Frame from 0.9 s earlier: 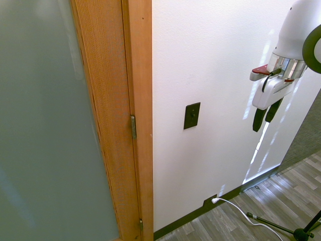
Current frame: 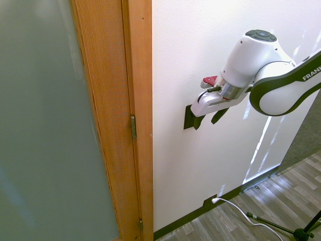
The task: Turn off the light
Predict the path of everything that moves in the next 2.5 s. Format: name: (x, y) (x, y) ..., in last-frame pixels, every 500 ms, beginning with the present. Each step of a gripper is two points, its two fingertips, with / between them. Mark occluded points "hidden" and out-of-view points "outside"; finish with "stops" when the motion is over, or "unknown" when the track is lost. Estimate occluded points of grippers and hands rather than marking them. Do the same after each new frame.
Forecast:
robot gripper: (196, 130)/(213, 124) (190, 123)/(208, 118) (191, 120)/(203, 116) (193, 118)/(198, 117) (192, 123)/(196, 122) (192, 126)/(196, 124)

